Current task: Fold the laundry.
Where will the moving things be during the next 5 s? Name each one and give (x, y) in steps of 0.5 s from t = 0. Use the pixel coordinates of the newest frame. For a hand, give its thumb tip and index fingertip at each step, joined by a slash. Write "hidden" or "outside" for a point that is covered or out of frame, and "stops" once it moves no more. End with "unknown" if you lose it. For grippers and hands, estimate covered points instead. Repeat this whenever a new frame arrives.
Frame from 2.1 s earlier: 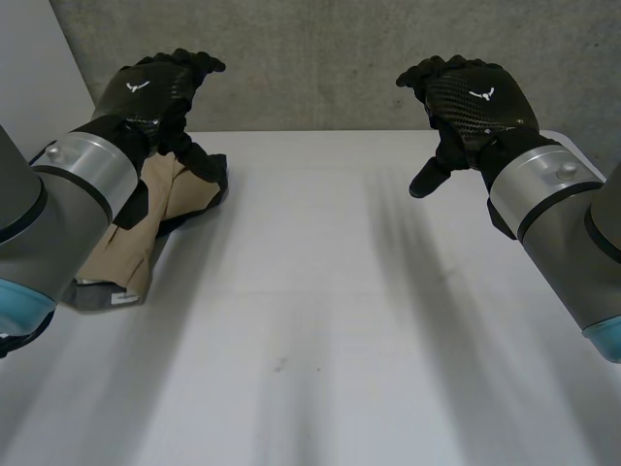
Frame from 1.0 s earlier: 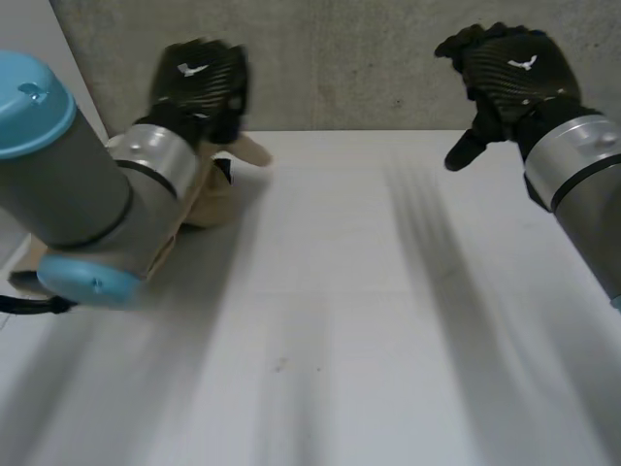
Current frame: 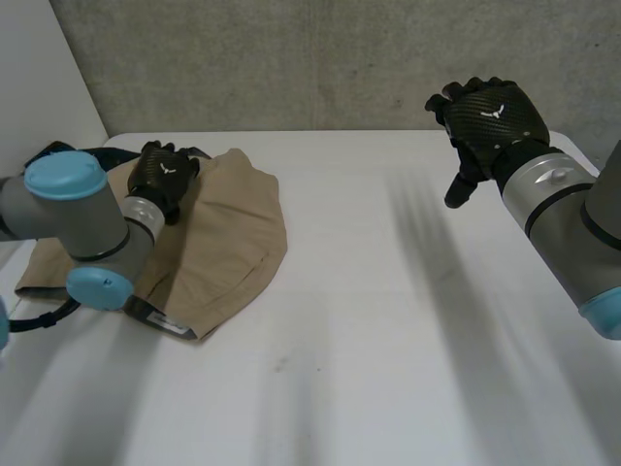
tan shorts: (170, 241) (305, 252) (412, 271) (437, 282) (437, 282) (437, 278) (407, 271) (292, 262) (307, 277) (321, 303) (315, 319)
left robot hand: (174, 220)/(197, 170) (304, 235)/(325, 184) (353, 261)/(377, 195) (291, 276)/(314, 209) (328, 355)/(359, 295) (330, 336)/(351, 301) (288, 269)/(307, 233) (227, 130)/(244, 97) (384, 254)/(427, 179) (284, 312)/(315, 229) (249, 406)/(288, 336)
right robot hand: (451, 203)/(428, 107) (460, 193)/(440, 98) (475, 210)/(447, 117) (488, 256)/(444, 172) (501, 304)/(460, 221) (517, 318)/(477, 233) (516, 313)/(478, 227) (516, 292)/(487, 201) (515, 289)/(483, 198) (481, 309)/(427, 234) (471, 329)/(421, 275)

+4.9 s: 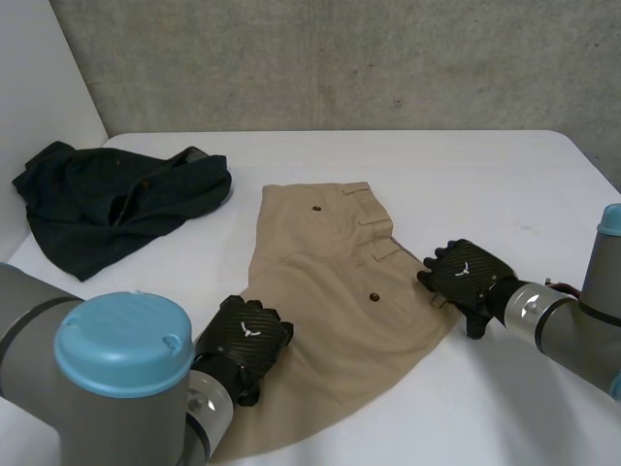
tan shorts: (315, 319) (315, 319) (314, 319) (320, 297) (324, 273) (325, 258) (330, 268) (334, 279) (330, 277) (317, 276) (317, 276)
left robot hand: (250, 401)/(289, 335) (243, 427)/(285, 343) (243, 446)/(282, 370) (235, 378)/(266, 315) (226, 265)/(248, 214) (221, 160)/(234, 126) (244, 170)/(261, 102) (288, 329)/(324, 247) (288, 399)/(318, 333) (203, 344)/(224, 283) (191, 364)/(222, 288)
right robot hand: (475, 335)/(421, 278) (459, 306)/(420, 267) (454, 292)/(424, 261) (463, 286)/(436, 258) (467, 240)/(445, 215) (464, 168)/(450, 145) (458, 185)/(437, 130) (451, 306)/(414, 230) (442, 352)/(411, 301) (451, 351)/(416, 301) (453, 353)/(419, 295)

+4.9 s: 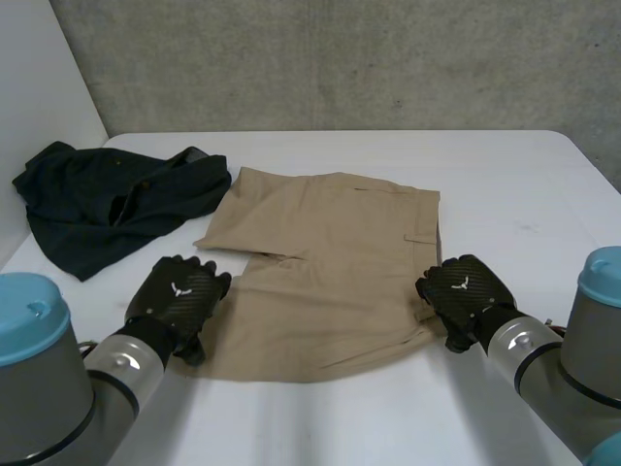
tan shorts: (317, 276) (317, 278) (319, 276) (319, 271) (339, 294) (350, 276) (351, 258) (366, 262) (390, 267) (405, 273) (382, 276)
left robot hand: (197, 361)/(227, 283) (165, 378)/(200, 308) (184, 357)/(206, 320) (182, 340)/(201, 301) (195, 334)/(220, 293) (234, 257)/(252, 223) (261, 209)/(279, 150) (261, 228)/(284, 147) (256, 260)/(280, 173) (257, 287)/(281, 198) (281, 300)/(301, 217)
right robot hand: (453, 348)/(420, 290) (452, 374)/(416, 313) (447, 360)/(417, 313) (453, 357)/(422, 312) (489, 338)/(460, 297) (489, 276)/(467, 240) (493, 225)/(476, 166) (509, 221)/(491, 153) (522, 231)/(500, 178) (522, 243)/(498, 199) (472, 267)/(448, 211)

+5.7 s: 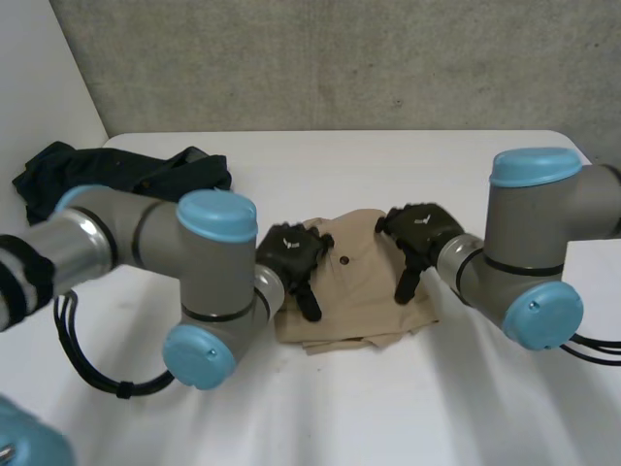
tan shorts: (350, 282) (350, 282) (346, 278) (374, 256) (524, 204) (561, 198) (569, 201) stops
dark navy shorts: (116, 202) (116, 202) (116, 202) (116, 202) (116, 202) (116, 202) (116, 202) (116, 202) (162, 216) (276, 250) (301, 280)
left robot hand: (314, 317)/(330, 243) (302, 257)/(356, 152) (299, 274)/(358, 171) (301, 273)/(356, 170) (302, 274)/(355, 172) (295, 254)/(347, 147) (254, 214)/(298, 106) (151, 171)/(175, 92) (216, 222)/(237, 167) (372, 278)/(401, 224) (275, 219)/(305, 141)
right robot hand: (402, 299)/(378, 228) (435, 301)/(433, 220) (403, 322)/(399, 252) (429, 261)/(430, 225) (574, 209)/(583, 182) outside outside (377, 289)/(330, 206) (414, 337)/(366, 253) (490, 261)/(463, 173) (473, 265)/(440, 175)

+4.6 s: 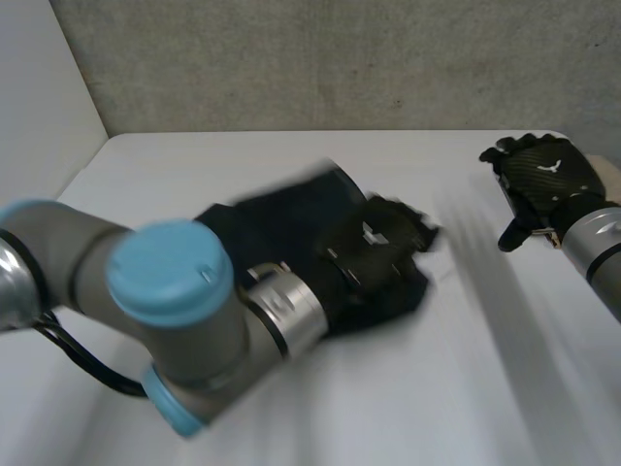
dark navy shorts: (299, 257) (302, 285) (301, 284) (301, 283) (300, 280) (299, 278) (299, 267) (245, 264) (194, 270) (209, 295) (214, 272)
left robot hand: (404, 289)/(434, 235) (243, 202)/(273, 117) (228, 209)/(252, 145) (213, 216)/(231, 173) (212, 207)/(230, 172) (214, 204)/(234, 168) (205, 195)/(227, 151) (175, 147)/(198, 106) (151, 112)/(177, 77) (167, 147)/(193, 114) (164, 137)/(190, 103)
right robot hand: (505, 246)/(482, 157) (465, 270)/(430, 180) (425, 247)/(398, 188) (385, 225)/(366, 197) (363, 257)/(343, 208) (350, 289)/(333, 239) (353, 236)/(339, 207) (374, 250)/(348, 193) (376, 293)/(344, 209) (315, 324)/(296, 263) (331, 240)/(315, 210)

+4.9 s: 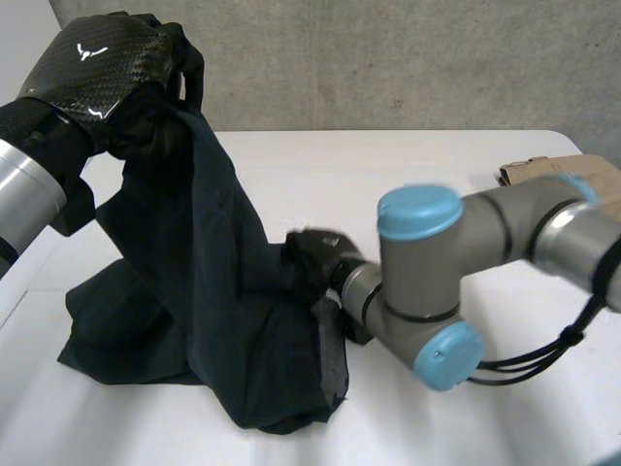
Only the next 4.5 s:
dark navy shorts: (209, 291) (280, 188) (333, 190) (347, 226) (357, 237) (356, 236) (351, 233) (351, 232) (347, 225) (347, 283)
left robot hand: (167, 144)/(193, 111) outside (225, 103)/(240, 78) (239, 184)/(258, 139) (261, 320)/(289, 242) (266, 325)/(289, 253) (266, 299)/(282, 243) (268, 282)/(281, 247) (256, 268)/(271, 238) (209, 360)/(238, 323)
right robot hand: (302, 297)/(288, 264) outside (432, 111)/(417, 85) (447, 177)/(426, 136) (471, 288)/(441, 219) (463, 318)/(435, 251) (446, 328)/(424, 271) (445, 317)/(427, 273) (458, 298)/(435, 260) (500, 361)/(463, 317)

